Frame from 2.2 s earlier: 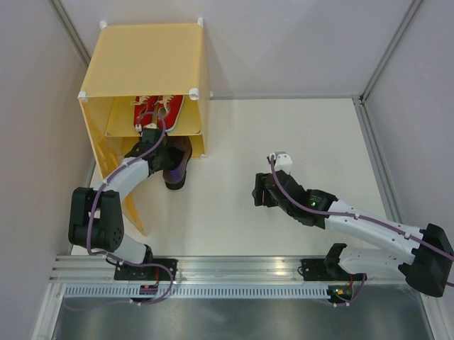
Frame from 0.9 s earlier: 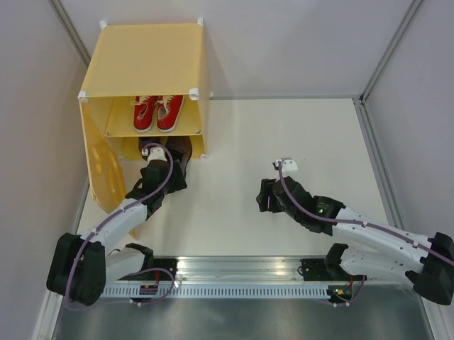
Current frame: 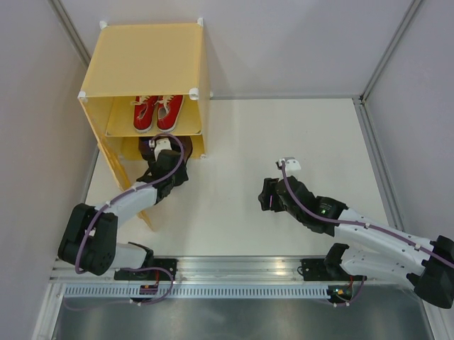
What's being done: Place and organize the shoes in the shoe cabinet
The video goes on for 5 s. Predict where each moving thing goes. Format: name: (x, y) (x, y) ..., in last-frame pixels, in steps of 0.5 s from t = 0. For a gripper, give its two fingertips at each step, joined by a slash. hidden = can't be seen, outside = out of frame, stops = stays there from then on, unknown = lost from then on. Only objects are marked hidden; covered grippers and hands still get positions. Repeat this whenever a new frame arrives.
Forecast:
purple shoe: (179, 154) (179, 147) (179, 146) (179, 146) (178, 145) stops
yellow cabinet door: (119, 168) (119, 168) (119, 168) (116, 169) (118, 169) (119, 168) (120, 168) (121, 167) (120, 168) (115, 170) (109, 172)
robot's left gripper: (165, 176)/(182, 172) (168, 162)/(184, 158) (166, 161)/(185, 155) (168, 167)/(184, 160) (173, 168)/(183, 163) (172, 162)/(181, 158) (169, 160)/(178, 155) (172, 158)/(181, 152) (170, 162)/(183, 155) (168, 171)/(175, 165) (163, 171)/(167, 166)
robot's right gripper: (260, 197)/(275, 194) (261, 195)/(277, 193) (264, 196)/(280, 194) (264, 198)/(280, 196) (265, 198)/(280, 196) (266, 198)/(282, 196) (268, 199)/(283, 197) stops

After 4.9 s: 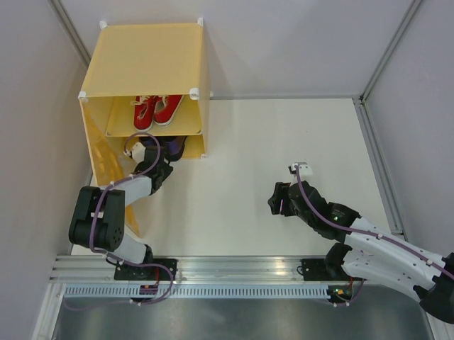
yellow cabinet door: (110, 171) (111, 171) (111, 171) (109, 172) (106, 173) (102, 174) (97, 174) (100, 174) (105, 173) stops
robot's left gripper: (163, 172)/(167, 167) (165, 164)/(169, 160) (166, 163)/(169, 158) (160, 166)/(165, 158) (146, 168)/(156, 157) (133, 156)/(139, 147) (131, 144)/(137, 135) (133, 139)/(138, 131) (134, 137)/(140, 128) (134, 137)/(141, 127) (133, 135)/(142, 120)

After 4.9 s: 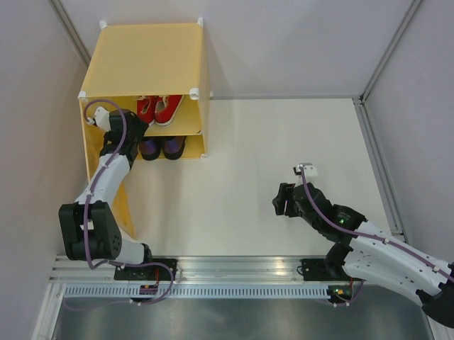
yellow cabinet door: (106, 173) (96, 174) (95, 174) (103, 172) (113, 170) (126, 165) (150, 143) (151, 129) stops
robot's left gripper: (133, 136)/(142, 123) (139, 137)/(153, 121) (117, 142)/(139, 132) (80, 174)/(108, 159) (78, 185)/(107, 169) (120, 163)/(144, 154) (145, 120)/(163, 110) (149, 102)/(166, 92) (153, 106)/(170, 96) (130, 130)/(153, 124) (75, 190)/(105, 181)
robot's right gripper: (274, 201)/(290, 199) (274, 199)/(290, 197) (284, 193)/(301, 192) (292, 194)/(315, 194) (293, 194)/(317, 195) (294, 194)/(318, 195) (296, 194)/(320, 195) (297, 194)/(321, 196) (298, 194)/(322, 196) (304, 185)/(329, 187) (331, 175)/(357, 176)

